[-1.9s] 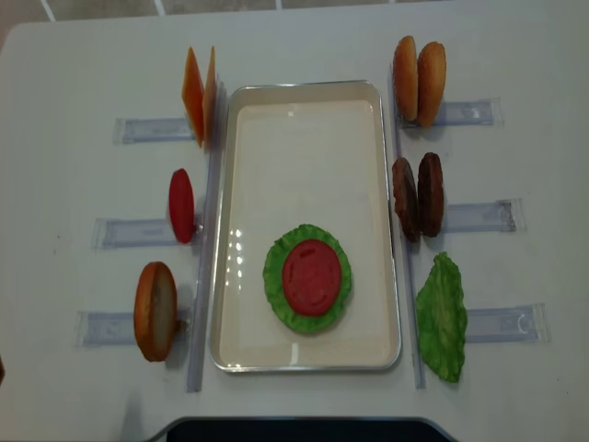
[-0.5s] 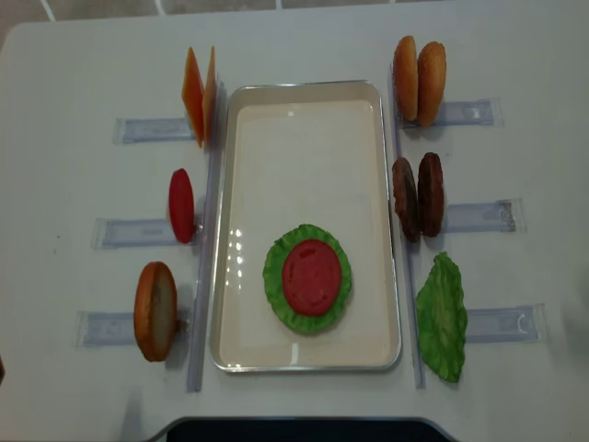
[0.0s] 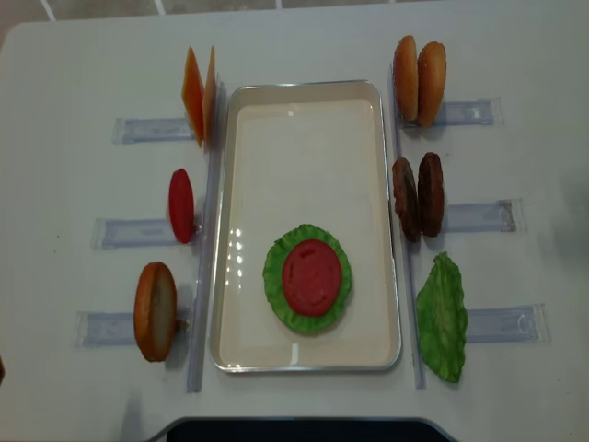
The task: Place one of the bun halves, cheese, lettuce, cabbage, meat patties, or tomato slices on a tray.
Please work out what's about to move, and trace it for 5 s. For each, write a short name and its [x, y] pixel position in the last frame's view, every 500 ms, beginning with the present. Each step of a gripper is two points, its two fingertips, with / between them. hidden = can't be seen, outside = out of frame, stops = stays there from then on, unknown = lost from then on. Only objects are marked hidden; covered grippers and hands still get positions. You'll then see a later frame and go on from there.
brown meat patty: [406, 199] [406, 199] [406, 199] [406, 199] [406, 199] [406, 199] [407, 199] [409, 199] [410, 199] [419, 201] [410, 172]
black gripper: outside [584, 81]/[587, 79] [513, 90]/[568, 89] [443, 121]/[500, 121] [402, 170]/[455, 167] [381, 177]/[433, 173] [386, 184]/[430, 181] [391, 192]/[427, 189] [397, 199]/[424, 196] [411, 193]/[430, 192] [403, 163]/[420, 162]

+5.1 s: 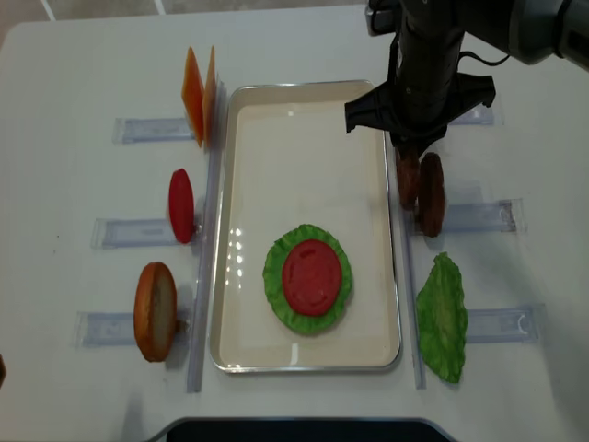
brown meat patty: [408, 167] [409, 147] [365, 186] [323, 212] [310, 235] [301, 256] [296, 267] [297, 267] [300, 269] [307, 273] [309, 274]
black gripper: [401, 157]/[418, 157] [404, 135]/[420, 133] [360, 175]/[367, 176] [322, 206]/[326, 204] [310, 231]/[313, 228] [301, 250]/[303, 248] [296, 261]/[297, 258] [300, 263]/[295, 258] [306, 265]/[292, 260] [311, 267]/[288, 265] [327, 243]/[322, 240]

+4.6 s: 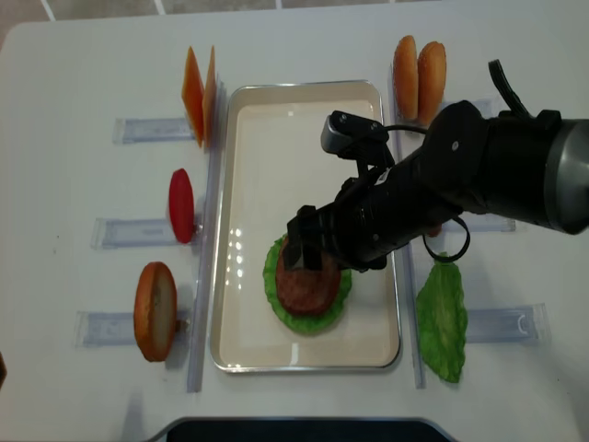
black gripper: [313, 268]/[287, 266] [333, 233]/[336, 229] [353, 198]/[385, 192] [374, 163]/[433, 155] [462, 121]/[509, 116] [553, 79]/[586, 77] [559, 75]/[587, 74] outside outside outside outside

